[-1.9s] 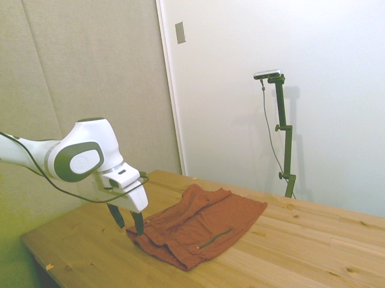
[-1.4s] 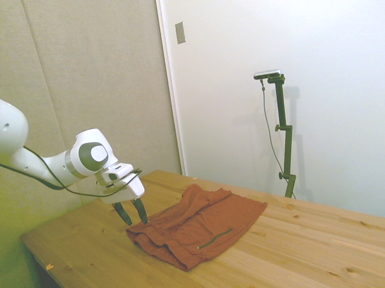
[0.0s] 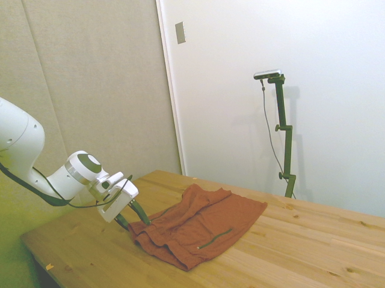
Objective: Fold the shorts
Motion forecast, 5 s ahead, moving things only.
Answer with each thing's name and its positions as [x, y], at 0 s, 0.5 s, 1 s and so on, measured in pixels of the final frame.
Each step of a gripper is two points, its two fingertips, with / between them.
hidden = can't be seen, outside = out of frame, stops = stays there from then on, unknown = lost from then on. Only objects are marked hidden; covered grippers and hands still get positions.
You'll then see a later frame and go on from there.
rust-red shorts: [198, 226] [198, 226] [198, 226] [197, 224] [200, 224] [204, 228] [205, 228] [208, 226] stops
gripper: [148, 223]/[137, 232] [144, 227]/[137, 233] [141, 231]/[138, 233] [140, 221]/[140, 221] [156, 211]/[156, 211] [174, 230]/[174, 230] [185, 262]/[183, 260] [200, 260]/[190, 255] [197, 247]/[182, 241] [181, 228]/[167, 224] [174, 184]/[161, 192]

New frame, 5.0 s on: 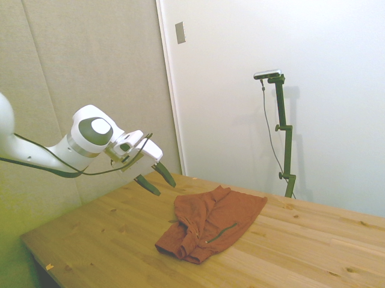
gripper: [174, 184]/[161, 192] [178, 182]/[167, 193] [180, 189]/[169, 200] [186, 190]/[176, 202] [191, 187]/[182, 199] [196, 185]/[187, 197] [196, 187]/[188, 197] [195, 191]/[190, 197] [193, 194]/[192, 195] [192, 191]/[192, 191] [199, 171]/[199, 171]

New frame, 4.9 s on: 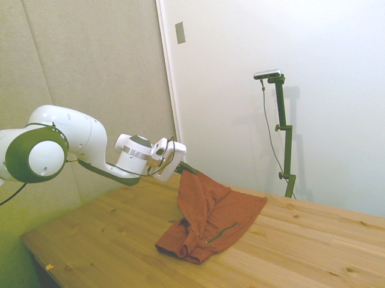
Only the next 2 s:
gripper: [195, 174]/[195, 174] [228, 167]/[228, 167] [248, 187]/[248, 187] [249, 188]/[244, 188] [249, 171]/[236, 172]

